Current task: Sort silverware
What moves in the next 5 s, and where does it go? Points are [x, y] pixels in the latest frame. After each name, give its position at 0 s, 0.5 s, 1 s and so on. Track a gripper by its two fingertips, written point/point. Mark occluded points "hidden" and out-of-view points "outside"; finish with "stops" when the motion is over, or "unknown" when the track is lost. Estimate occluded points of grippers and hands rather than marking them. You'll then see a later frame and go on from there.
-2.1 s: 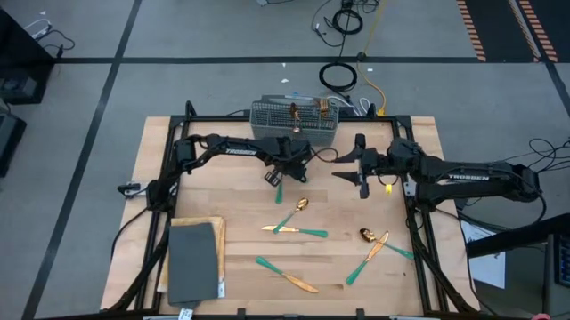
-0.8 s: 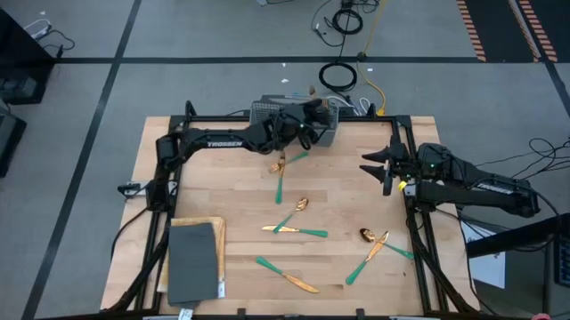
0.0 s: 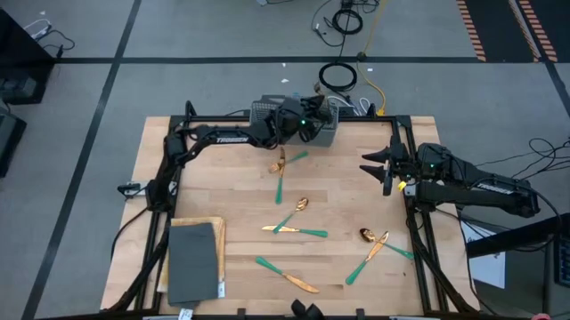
gold fork with green handle: [319, 100] [321, 103] [321, 108] [321, 111] stops
robot's left gripper: [322, 97]/[322, 97] [323, 103]/[323, 103] [321, 107]/[321, 107] [323, 109]/[320, 108] [323, 109]/[319, 108] [323, 114]/[318, 112] [327, 96]/[323, 95] [284, 103]/[285, 108] [260, 203]/[258, 208] [252, 235]/[249, 239] [241, 230]/[238, 236]
robot's right gripper: [358, 166]/[360, 157] [358, 166]/[360, 158] [358, 167]/[360, 158] [358, 171]/[359, 162] [358, 172]/[359, 162] [358, 171]/[359, 162] [358, 172]/[359, 163] [357, 172]/[358, 163] [348, 187]/[348, 178] [330, 205]/[330, 197] [295, 245]/[296, 234]

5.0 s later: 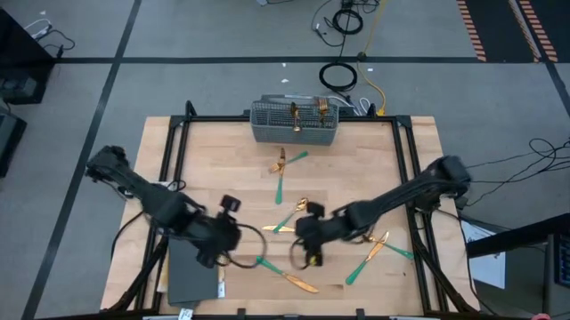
gold knife with green handle: [287, 276] [287, 276] [287, 276] [287, 274] [288, 273] [289, 272] [285, 267] [278, 260] [270, 246] [258, 219] [265, 167]
robot's left gripper: [241, 230]/[238, 236] [220, 207]/[219, 214] [215, 203]/[213, 210] [214, 204]/[212, 211] [213, 204]/[212, 210] [213, 203]/[211, 210] [211, 202]/[210, 209] [211, 202]/[209, 209] [208, 199]/[207, 206] [202, 193]/[200, 200] [199, 190]/[198, 197]
robot's right gripper: [295, 245]/[296, 234] [273, 266]/[275, 255] [275, 270]/[279, 260] [280, 275]/[283, 265] [286, 273]/[287, 263] [284, 264]/[285, 258] [285, 259]/[285, 258] [273, 259]/[273, 259] [267, 252]/[267, 252] [252, 220]/[252, 220] [263, 160]/[263, 160]

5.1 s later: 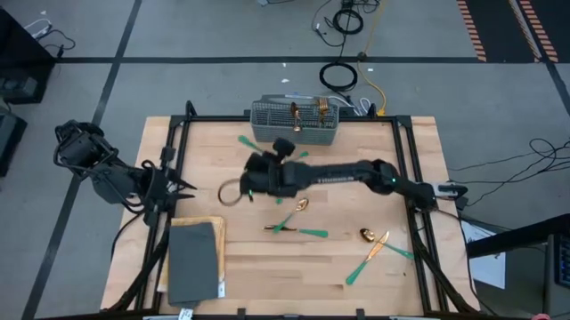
gold knife with green handle: [267, 155] [256, 119] [251, 96] [249, 96] [261, 99] [272, 102] [277, 102] [268, 100] [263, 98] [263, 103] [264, 109]
robot's left gripper: [199, 189]/[197, 196] [193, 185]/[191, 192] [191, 182]/[189, 189] [189, 180]/[187, 187] [189, 174]/[188, 181] stops
robot's right gripper: [265, 150]/[265, 150] [253, 118]/[253, 118] [253, 93]/[253, 93] [245, 92]/[245, 92] [280, 90]/[280, 90] [280, 97]/[280, 97] [278, 101]/[278, 101] [268, 96]/[268, 96] [262, 95]/[262, 95] [260, 98]/[260, 98] [259, 101]/[260, 98]

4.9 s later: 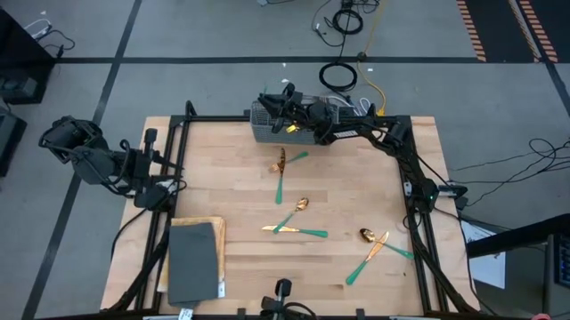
gold knife with green handle: [264, 108] [264, 109] hidden hidden [269, 121] stops
gold spoon with green handle: [291, 215] [291, 215] [291, 215] [291, 215] [291, 215] [291, 215] [291, 215] [291, 215] [291, 211] hidden [324, 120]
robot's left gripper: [188, 171]/[186, 178] [187, 172]/[186, 179] [187, 173]/[186, 180] [187, 173]/[186, 180] [193, 180]/[191, 187] [199, 183]/[198, 190] stops
robot's right gripper: [259, 100]/[260, 98] [256, 105]/[257, 103] [255, 106]/[256, 104] [262, 102]/[265, 96] [299, 174]/[299, 167] [296, 212]/[294, 205] [291, 216]/[289, 209] [292, 219]/[290, 213] [295, 211]/[295, 211] [314, 159]/[314, 159] [322, 114]/[322, 114]

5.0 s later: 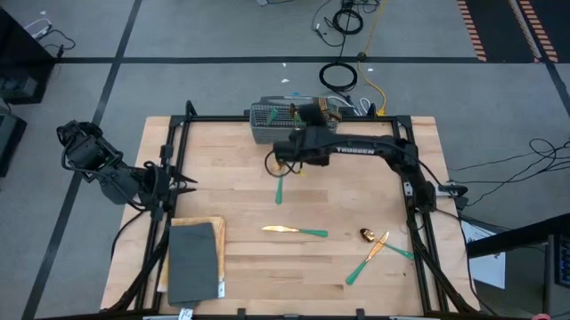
robot's left gripper: [199, 183]/[198, 189] [199, 182]/[198, 189] [198, 182]/[197, 188] [198, 182]/[197, 188] [199, 180]/[198, 187] [199, 176]/[199, 183] [197, 172]/[197, 178] [197, 169]/[198, 175] [205, 172]/[206, 178] [234, 172]/[237, 177] [260, 162]/[262, 167]
robot's right gripper: [322, 114]/[322, 114] [317, 107]/[317, 107] [317, 113]/[317, 113] [320, 121]/[317, 119] [313, 110]/[310, 105] [292, 167]/[291, 160] [278, 171]/[276, 164] [291, 163]/[290, 156] [292, 172]/[290, 166] [300, 188]/[298, 180] [320, 190]/[320, 180]

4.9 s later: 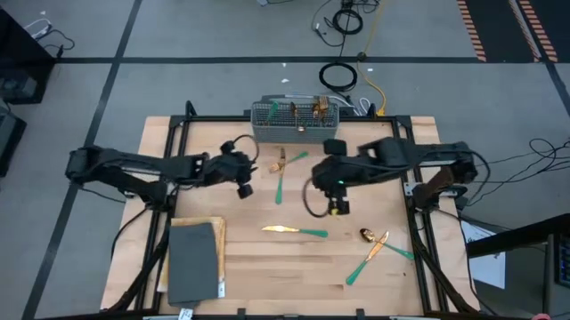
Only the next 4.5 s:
gold fork with green handle: [289, 162] [289, 162] [289, 162] [289, 161] [288, 163] [283, 168] [278, 177] [273, 191] [272, 201] [274, 205]
robot's left gripper: [255, 163]/[257, 167] [267, 154]/[270, 164] [271, 154]/[274, 164] [274, 160]/[277, 169] [276, 168]/[277, 173] [279, 173]/[279, 173] [258, 189]/[258, 189] [267, 205]/[267, 205] [267, 213]/[267, 213] [272, 216]/[272, 216]
robot's right gripper: [317, 186]/[317, 177] [336, 202]/[335, 193] [344, 213]/[343, 203] [347, 220]/[346, 210] [347, 220]/[346, 210] [346, 217]/[345, 207] [319, 220]/[317, 212] [297, 223]/[293, 215] [287, 225]/[284, 217] [281, 218]/[278, 211]

